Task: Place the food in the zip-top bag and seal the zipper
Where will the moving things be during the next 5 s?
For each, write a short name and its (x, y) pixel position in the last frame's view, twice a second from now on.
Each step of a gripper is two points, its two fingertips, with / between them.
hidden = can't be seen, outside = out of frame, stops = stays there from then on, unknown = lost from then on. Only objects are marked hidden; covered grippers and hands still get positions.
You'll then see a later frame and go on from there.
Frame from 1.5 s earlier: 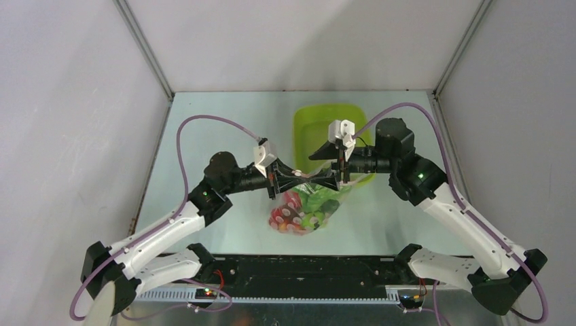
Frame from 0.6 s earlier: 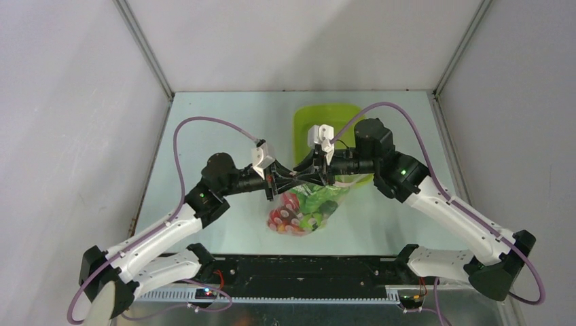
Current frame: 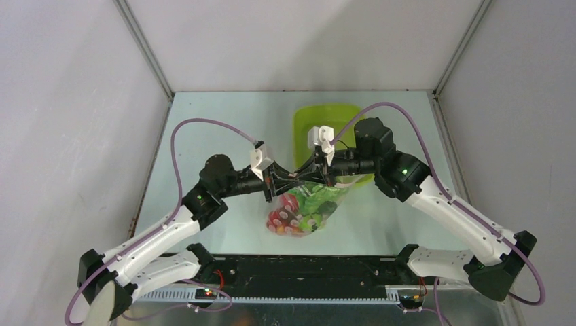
right gripper: (293, 174)/(294, 177) (309, 168)/(310, 176) (325, 163)/(325, 174) (329, 167)/(328, 176) (328, 175)/(327, 182) (328, 182)/(326, 187) (324, 179)/(324, 188) (324, 176)/(326, 188) (343, 176)/(342, 180) (325, 182)/(323, 188) (322, 180)/(320, 189)

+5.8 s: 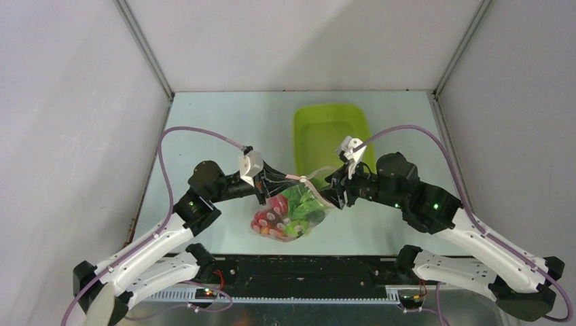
clear zip-top bag filled with food: (295, 206) (294, 207) (294, 209) (294, 209) (296, 209) (297, 210) (298, 210) (298, 210) (298, 210) (303, 208) (308, 205)
right gripper: (324, 179)/(319, 192) (319, 177)/(315, 192) (308, 176)/(307, 194) (304, 176)/(304, 193) (302, 176)/(303, 190) (301, 176)/(301, 187) (300, 176)/(301, 186) (299, 178)/(300, 186) (299, 181)/(300, 186) (307, 182)/(308, 186) (318, 182)/(318, 185)

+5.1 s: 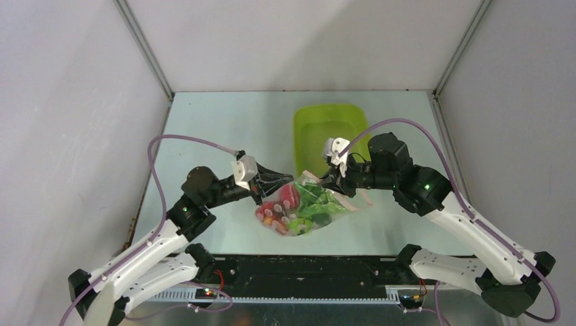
left gripper: (292, 176)/(292, 178) (298, 172)/(299, 190) (304, 169)/(305, 201) (306, 177)/(307, 195) (309, 185)/(309, 188) (306, 184)/(306, 186) (303, 182)/(303, 185) (300, 178)/(300, 188) (297, 174)/(298, 192) (304, 176)/(307, 199) (311, 188)/(312, 195)
right gripper: (320, 182)/(320, 185) (314, 185)/(314, 188) (309, 187)/(309, 191) (308, 185)/(308, 189) (307, 184)/(307, 187) (317, 183)/(317, 187) (327, 183)/(327, 186) (321, 180)/(321, 184) (310, 177)/(310, 180) (307, 183)/(307, 186) (307, 187)/(307, 190)

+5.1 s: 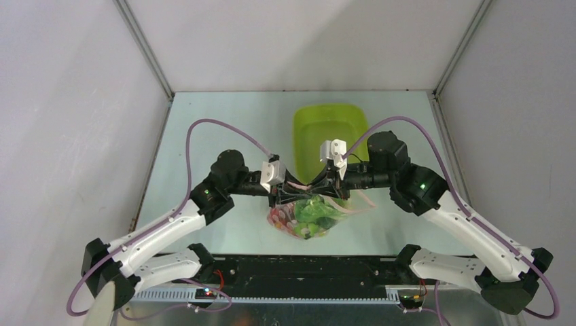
right gripper: (307, 187)/(307, 191) (321, 176)/(318, 185) (331, 183)/(330, 187) (323, 191)/(323, 195) (331, 188)/(331, 191) (325, 193)/(325, 196) (319, 193)/(319, 197) (321, 190)/(319, 198) (327, 187)/(320, 201) (333, 184)/(322, 203) (333, 176)/(320, 204)

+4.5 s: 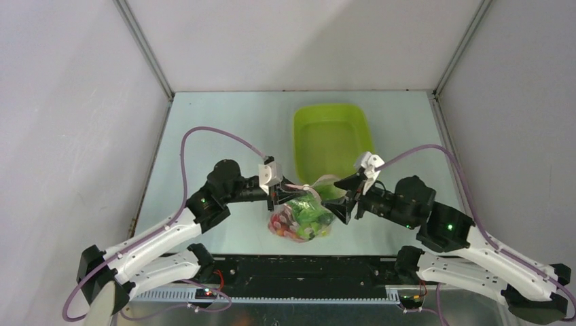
clear zip-top bag filled with food: (305, 212) (304, 212) (304, 213) (304, 213) (305, 213) (305, 213) (307, 213) (310, 213) (313, 211) stops
left gripper: (306, 189)/(306, 193) (305, 190)/(305, 194) (304, 192)/(304, 195) (304, 192)/(304, 195) (302, 192)/(302, 195) (302, 192)/(302, 195) (300, 191)/(300, 195) (300, 189)/(300, 193) (303, 188)/(303, 192) (303, 180)/(303, 198) (303, 171)/(303, 205)
right gripper: (334, 184)/(322, 204) (331, 176)/(319, 203) (314, 170)/(307, 194) (304, 178)/(303, 199) (300, 184)/(302, 194) (301, 188)/(301, 193) (311, 190)/(311, 194) (317, 189)/(317, 193) (327, 189)/(327, 193) (329, 187)/(329, 191) (331, 185)/(331, 189)

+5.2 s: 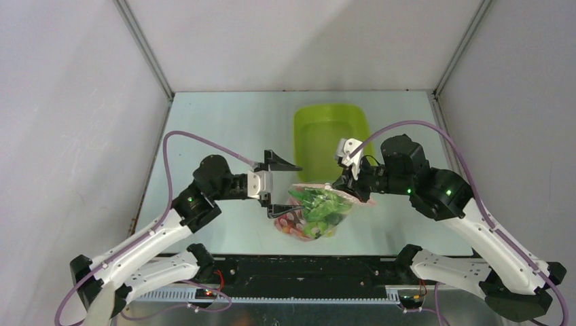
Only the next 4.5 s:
left gripper: (302, 168)/(302, 207) (310, 176)/(305, 200) (313, 192)/(311, 197) (312, 194)/(310, 197) (308, 194)/(307, 197) (304, 196)/(303, 199) stops
right gripper: (331, 185)/(331, 188) (328, 186)/(328, 190) (328, 185)/(327, 190) (329, 181)/(326, 195) (326, 182)/(323, 202) (320, 189)/(318, 200) (316, 194)/(316, 200) (324, 198)/(324, 201) (345, 203)/(344, 206) (357, 206)/(356, 209)

